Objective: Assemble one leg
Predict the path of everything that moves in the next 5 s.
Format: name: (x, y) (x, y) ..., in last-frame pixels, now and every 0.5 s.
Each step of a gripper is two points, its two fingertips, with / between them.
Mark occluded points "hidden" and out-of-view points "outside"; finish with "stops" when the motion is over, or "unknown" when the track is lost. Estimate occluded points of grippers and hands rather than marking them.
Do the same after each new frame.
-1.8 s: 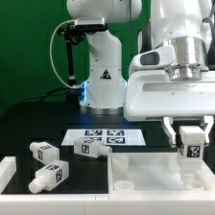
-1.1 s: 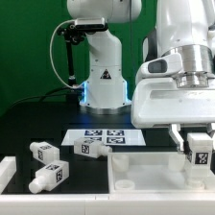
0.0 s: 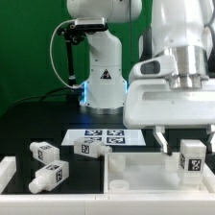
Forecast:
white table leg with tags: (192, 165) (192, 165) (192, 165) (191, 166) (195, 166) (197, 166) stops
white square tabletop with sockets: (153, 174) (153, 174) (153, 174) (154, 174) (157, 174) stops
gripper: (172, 154)/(205, 154) (173, 152)/(213, 150) (174, 157)/(208, 155) (182, 156)/(201, 157) (187, 155)/(199, 159) (188, 153)/(205, 161) (183, 154)/outside (176, 159)/outside (188, 158)/(207, 160) (191, 158)/(203, 162) (194, 156)/(206, 164)

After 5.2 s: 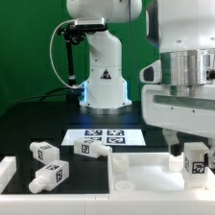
gripper: (179, 157)/(208, 165) (173, 161)/(213, 165) (178, 160)/(213, 161) (185, 159)/(203, 162) (188, 157)/(194, 163) (183, 155)/(204, 165) (182, 158)/outside (178, 164)/(213, 166) (186, 164)/(204, 166) (191, 162)/(202, 168) (197, 163)/(203, 169)

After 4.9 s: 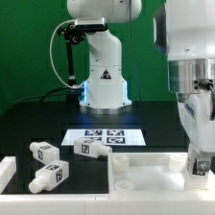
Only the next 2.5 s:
gripper: (199, 163)/(203, 169) (182, 161)/outside (176, 164)/outside (183, 163)/(209, 164) (187, 161)/(205, 164) (193, 160)/(199, 167)

